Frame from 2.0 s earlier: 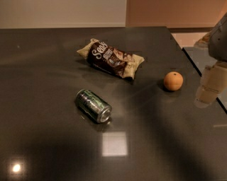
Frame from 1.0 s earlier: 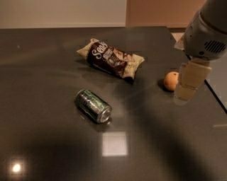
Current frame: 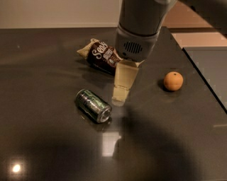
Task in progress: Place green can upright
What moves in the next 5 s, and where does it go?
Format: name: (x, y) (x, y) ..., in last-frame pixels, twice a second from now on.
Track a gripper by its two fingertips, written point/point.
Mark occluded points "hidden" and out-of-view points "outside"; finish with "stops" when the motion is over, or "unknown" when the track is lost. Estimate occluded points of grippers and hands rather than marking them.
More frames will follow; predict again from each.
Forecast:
green can: (94, 106) (94, 106) (94, 106) (94, 106) (94, 106) (94, 106) (94, 106) (94, 105) (94, 104) (94, 99) (92, 94)
robot gripper: (118, 104)/(124, 53) (96, 103)/(109, 55) (80, 103)/(100, 58) (75, 104)/(102, 62) (73, 108)/(105, 68) (73, 112)/(108, 75) (70, 117)/(106, 81) (76, 114)/(102, 87) (84, 108)/(98, 92) (83, 103)/(96, 87) (81, 99)/(92, 83)

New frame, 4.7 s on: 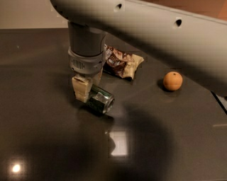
green can: (94, 98) (91, 93) (87, 88) (88, 90) (91, 92) (94, 91) (99, 91) (105, 92) (109, 94) (111, 96) (114, 98)
robot gripper: (83, 101)/(95, 86) (81, 97)/(90, 82) (78, 93)/(85, 78) (80, 95)/(84, 76) (86, 97)/(87, 76) (92, 97)/(93, 75) (99, 97)/(101, 75) (106, 97)/(108, 76) (110, 99)/(113, 78) (113, 102)/(116, 80) (118, 108)/(117, 78)

